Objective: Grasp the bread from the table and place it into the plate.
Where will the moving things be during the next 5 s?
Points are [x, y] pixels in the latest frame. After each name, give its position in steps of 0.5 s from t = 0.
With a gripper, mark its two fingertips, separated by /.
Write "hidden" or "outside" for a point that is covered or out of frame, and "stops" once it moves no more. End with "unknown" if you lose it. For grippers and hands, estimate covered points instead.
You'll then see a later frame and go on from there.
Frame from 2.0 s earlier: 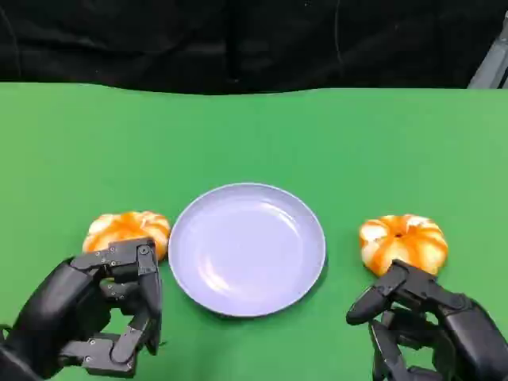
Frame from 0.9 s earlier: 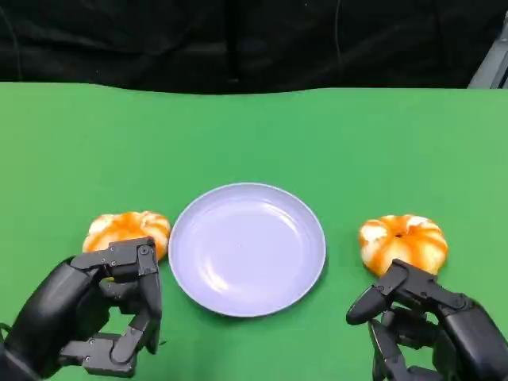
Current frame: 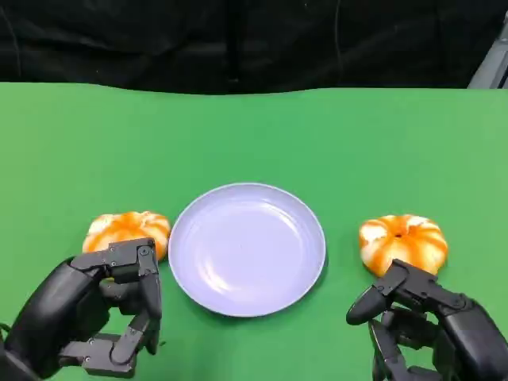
left gripper: [148, 316]/[155, 313] [128, 341]/[183, 261] [113, 329]/[173, 237] [109, 317]/[165, 223] [111, 287]/[144, 202] [113, 283]/[144, 204] [105, 275]/[133, 203] [99, 268]/[124, 202] [102, 267]/[127, 205] [110, 267]/[134, 207] [125, 276]/[147, 219]

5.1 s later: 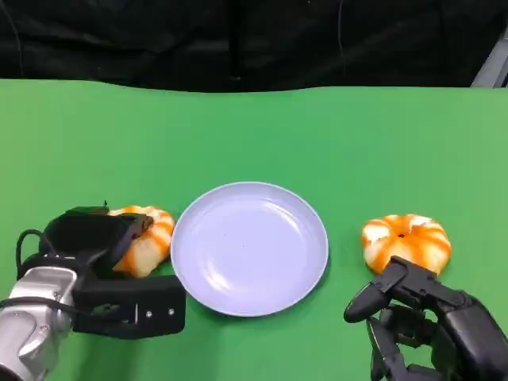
orange-striped round bread: [132, 241] [129, 233] [122, 208] [158, 137] [196, 165] [233, 193] [271, 221] [270, 229] [257, 230] [253, 234] [257, 249]
left gripper: [129, 278]/[150, 221] [129, 262]/[143, 222] [127, 244]/[129, 203] [155, 181]/[162, 133] [185, 207]/[201, 160] [215, 233]/[240, 187] [245, 260]/[279, 214] [241, 262]/[279, 222] [231, 257]/[267, 224] [231, 257]/[263, 229] [231, 263]/[270, 221]

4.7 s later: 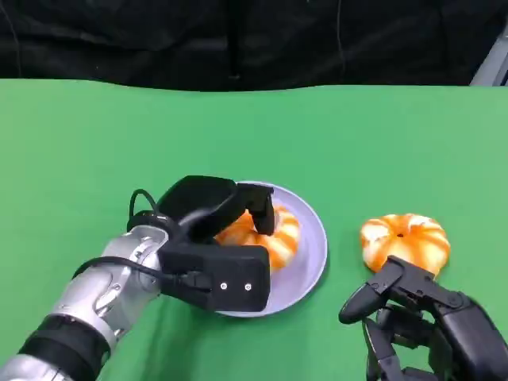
orange-striped round bread: [256, 237] [259, 257] [260, 268] stops
left gripper: [233, 259]/[267, 233] [230, 265]/[273, 213] [237, 269]/[277, 196] [241, 246]/[268, 181] [227, 209]/[252, 169] [215, 221]/[236, 189] [175, 221]/[178, 216] [171, 214]/[171, 211] [171, 214]/[170, 209] [168, 214]/[166, 209] [166, 215]/[162, 209]

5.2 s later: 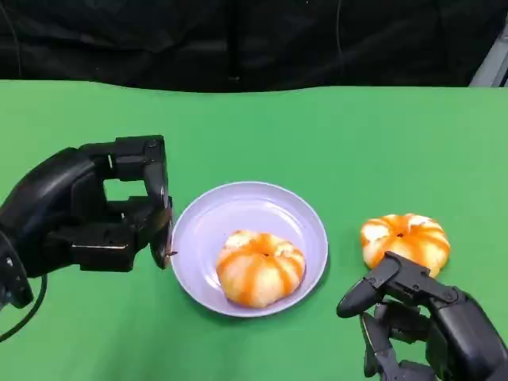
left gripper: [166, 216]/[162, 210] [165, 216]/[162, 210] [165, 217]/[162, 210] [164, 222]/[160, 216] [162, 227]/[158, 221] [145, 241]/[136, 238] [118, 261]/[102, 263] [112, 273]/[98, 275] stops

